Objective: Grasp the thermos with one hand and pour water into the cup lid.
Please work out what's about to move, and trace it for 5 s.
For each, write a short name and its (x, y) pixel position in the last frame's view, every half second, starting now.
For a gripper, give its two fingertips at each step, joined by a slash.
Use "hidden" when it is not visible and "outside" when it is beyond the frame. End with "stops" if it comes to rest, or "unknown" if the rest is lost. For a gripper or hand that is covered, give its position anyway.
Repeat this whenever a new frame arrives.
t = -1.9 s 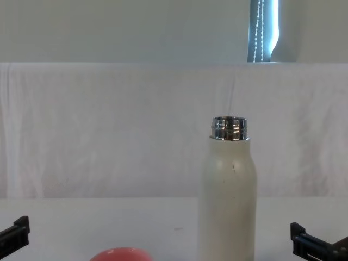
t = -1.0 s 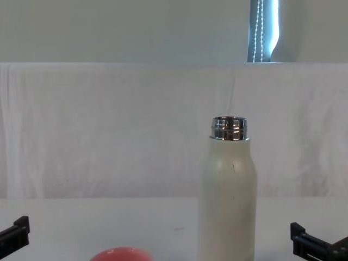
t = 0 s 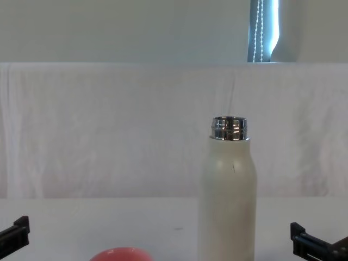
cream thermos with steel neck: (228, 202) (228, 202) (228, 202) (228, 202) (228, 202) (228, 202) (228, 202) (228, 202) (228, 202) (228, 196) (228, 188)
robot's right gripper: (293, 219)/outside (293, 218)/outside (267, 218)/(322, 209) (241, 214)/(295, 204) (221, 211)/(274, 200) (210, 212)/(262, 201) (204, 212)/(254, 201) (201, 214)/(250, 204) (197, 212)/(245, 204) (197, 211)/(244, 203) (197, 190)/(244, 182)

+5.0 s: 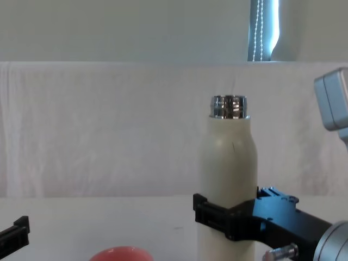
cream thermos with steel neck: (228, 188) (228, 178) (228, 174) (228, 174) (226, 177) (221, 184) (216, 191) (214, 198) (217, 202) (221, 204) (223, 204)
robot's right gripper: (197, 190)/(244, 182) (196, 175)/(244, 166) (197, 175)/(245, 166) (197, 175)/(245, 167) (197, 175)/(245, 167) (196, 177)/(244, 167) (187, 201)/(231, 171) (184, 220)/(221, 174) (196, 223)/(223, 171) (202, 234)/(220, 178) (208, 239)/(220, 183)

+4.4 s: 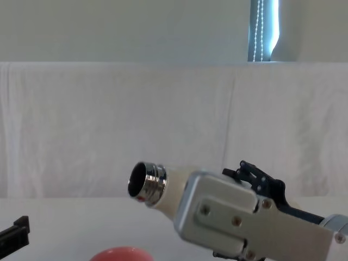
cream thermos with steel neck: (221, 204) (223, 204) (225, 204) (226, 204) (226, 200) (226, 197) stops
robot's right gripper: (201, 231)/(220, 176) (207, 239)/(220, 183) (211, 239)/(220, 183) (214, 233)/(219, 177) (215, 228)/(219, 171) (215, 226)/(218, 170) (214, 227)/(217, 170) stops

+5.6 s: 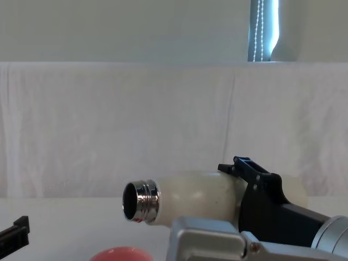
cream thermos with steel neck: (220, 199) (236, 195) (258, 191) (286, 185) (281, 185) (253, 192) (241, 192) (240, 194) (239, 196) (236, 199) (236, 201)
robot's right gripper: (205, 230)/(216, 172) (208, 223)/(223, 166) (232, 211)/(265, 159) (253, 204)/(299, 164) (246, 200)/(293, 176) (222, 201)/(267, 187) (212, 198)/(256, 187) (209, 198)/(252, 188) (210, 199)/(253, 191) (208, 203)/(251, 195) (207, 204)/(252, 196)

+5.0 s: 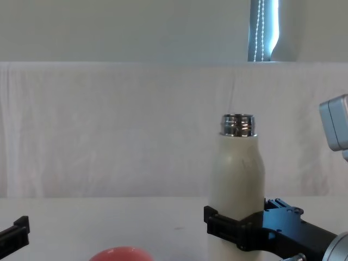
robot's right gripper: (207, 204)/(252, 196) (206, 207)/(252, 198) (214, 210)/(261, 200) (238, 221)/(286, 210) (270, 224)/(322, 211) (292, 235)/outside (287, 231)/(342, 221) (278, 228)/(333, 217) (277, 231)/(331, 219) stops

